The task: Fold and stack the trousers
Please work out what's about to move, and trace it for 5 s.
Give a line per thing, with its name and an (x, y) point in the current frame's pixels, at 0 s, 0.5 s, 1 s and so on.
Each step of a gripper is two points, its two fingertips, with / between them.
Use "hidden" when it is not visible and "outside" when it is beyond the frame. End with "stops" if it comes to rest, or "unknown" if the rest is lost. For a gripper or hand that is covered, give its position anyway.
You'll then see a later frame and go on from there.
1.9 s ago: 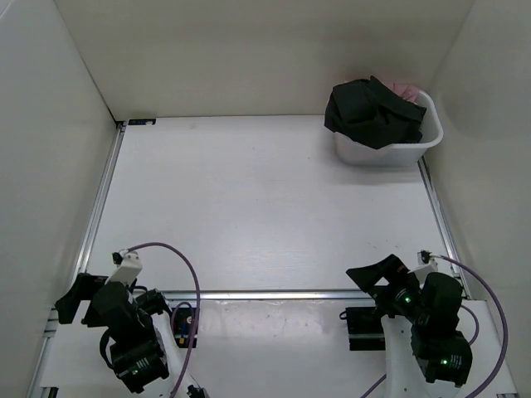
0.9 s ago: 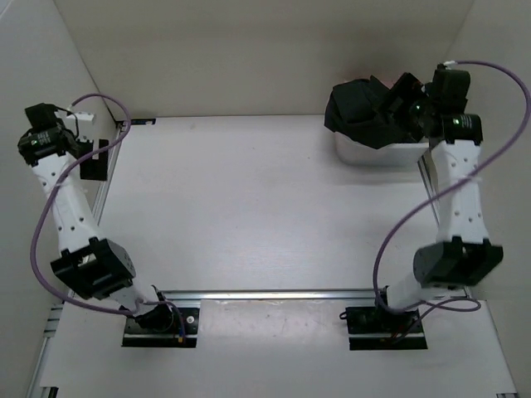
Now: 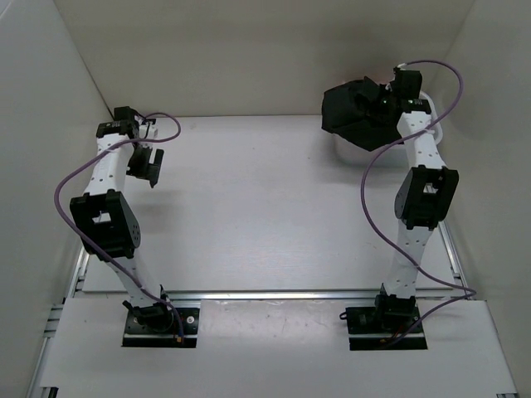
black trousers: (366, 114) (373, 101) (323, 135) (285, 167) (271, 194) (268, 195) (234, 195) (221, 196) stops
robot's left gripper: (126, 181)/(152, 186) (125, 180)/(152, 184) (121, 173)/(150, 177) (98, 175)/(128, 179) (162, 203)/(183, 217) (180, 225)/(182, 227) (127, 209)/(133, 211) (176, 182)/(195, 200) (193, 205)/(205, 219) (189, 216)/(190, 217) (198, 206)/(210, 218)
robot's right gripper: (364, 114)/(364, 114) (381, 67)/(381, 67) (270, 49)/(270, 49) (187, 184)/(207, 167) (352, 144)/(379, 155) (356, 174)/(367, 181) (364, 216)/(364, 216) (345, 180)/(358, 189) (319, 162)/(336, 174) (318, 170)/(318, 170) (325, 182)/(325, 182)

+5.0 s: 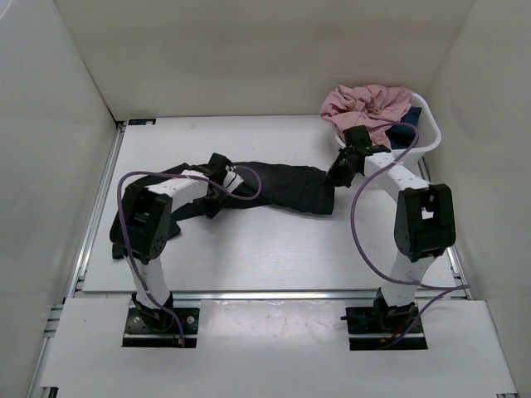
black trousers: (221, 196) (218, 196) (214, 197) (214, 197) (214, 197) (216, 196) (220, 195) (234, 185) (252, 219) stops
robot's left gripper: (198, 207)/(208, 216) (194, 209)/(195, 210) (180, 200)/(181, 201) (179, 205)/(180, 206) (174, 211)/(187, 220) (183, 216)/(199, 229) (187, 220)/(188, 221) (84, 169)/(85, 169) (95, 253)/(100, 254) (73, 229)/(97, 232) (104, 213)/(126, 215)
robot's right gripper: (326, 183)/(326, 183) (330, 184)/(330, 184) (333, 164)/(333, 164) (331, 151)/(337, 154) (298, 162)/(321, 172) (299, 177)/(312, 185) (312, 181)/(313, 181) (388, 161)/(389, 161) (402, 208)/(403, 208) stops

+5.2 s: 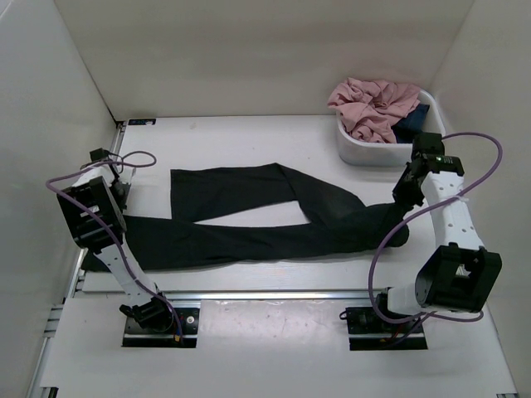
black trousers: (251, 222) (254, 212) (256, 210) (252, 218) (251, 219) (252, 219) (250, 222) (246, 229) (248, 234) (245, 238) (245, 240)
robot's left gripper: (118, 218)/(119, 218) (91, 173)/(91, 173) (104, 261)/(122, 264) (114, 160)/(136, 168) (182, 160)/(199, 166) (207, 161)/(208, 162) (184, 152)/(185, 152) (143, 230)/(144, 230) (133, 131)/(134, 131) (147, 239)/(155, 246) (144, 233)/(163, 254)
robot's right gripper: (400, 203)/(400, 203) (420, 171)/(420, 172) (410, 221)/(411, 221) (409, 222)/(410, 223) (407, 226)/(407, 226) (406, 226)/(407, 227) (410, 215)/(410, 216) (406, 231)/(407, 231) (399, 221)/(400, 222) stops

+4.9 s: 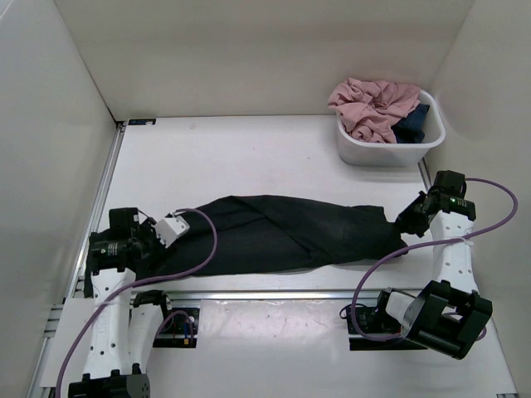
black trousers: (245, 240) (245, 240) (245, 240) (245, 240) (245, 240) (244, 235) (245, 237) (245, 237) (245, 237) (246, 232) (254, 223)
robot's left gripper: (147, 247)/(161, 263) (138, 212)/(157, 224) (139, 238)/(156, 248) (149, 238)/(149, 238) (149, 232)/(167, 244) (148, 221)/(148, 221) (135, 230)/(150, 243) (125, 185)/(147, 201) (149, 185)/(168, 194) (160, 193)/(161, 193) (109, 173)/(110, 173)
robot's right gripper: (397, 224)/(397, 225) (398, 226)/(399, 226) (400, 227)/(401, 228) (402, 228)/(402, 229) (402, 228)/(402, 229) (402, 227)/(402, 228) (404, 223)/(405, 224) (404, 224)/(404, 224) (402, 226)/(403, 227) (402, 218)/(402, 219) (408, 201)/(409, 202)

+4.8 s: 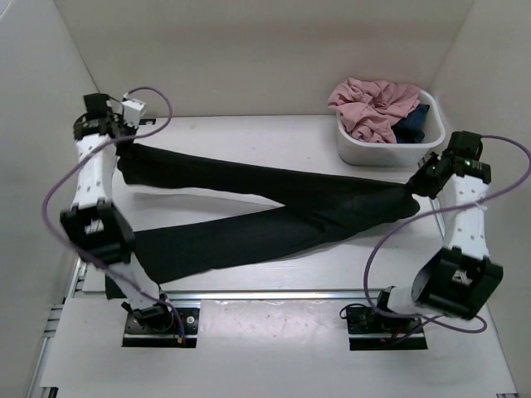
black trousers: (251, 212) (259, 242) (260, 247) (259, 251) (259, 253) (259, 253) (257, 254) (259, 224) (259, 220) (250, 218) (243, 217)
robot's left gripper: (126, 152)/(128, 153) (116, 250)/(118, 250) (114, 265)/(116, 265) (104, 239)/(106, 239) (117, 231)/(118, 232) (102, 229)/(125, 232) (122, 258)/(126, 258) (116, 214)/(134, 216) (91, 212)/(109, 211) (122, 228)/(127, 227) (104, 200)/(105, 200)
robot's right gripper: (408, 187)/(408, 188) (397, 251)/(398, 252) (402, 255)/(402, 256) (400, 231)/(400, 232) (388, 226)/(389, 226) (386, 209)/(411, 223) (375, 248)/(393, 261) (377, 221)/(378, 222) (380, 209)/(394, 222) (378, 220)/(396, 239) (378, 231)/(378, 231)

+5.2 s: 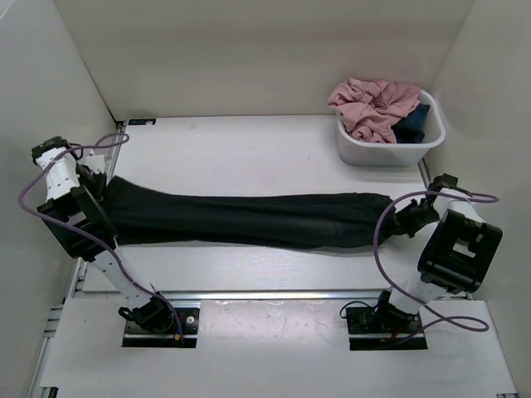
black trousers: (244, 218) (250, 221) (253, 223) (253, 223) (247, 215) (240, 206) (261, 243) (261, 255) (261, 255) (261, 255) (258, 251)
robot's left gripper: (105, 214)/(106, 214) (97, 244)/(115, 243) (92, 208)/(111, 210) (124, 213)/(126, 213) (121, 204)/(121, 204) (97, 206)/(97, 206) (104, 262)/(105, 262) (94, 268)/(99, 269) (58, 246)/(89, 252) (96, 267)/(119, 268) (110, 251)/(113, 251)
robot's right gripper: (384, 231)/(384, 231) (385, 224)/(399, 241) (404, 190)/(421, 205) (374, 197)/(392, 210) (380, 203)/(380, 203) (394, 209)/(394, 209) (391, 268)/(391, 268) (399, 261)/(410, 284) (384, 213)/(403, 232) (353, 227)/(371, 240) (360, 221)/(366, 228)

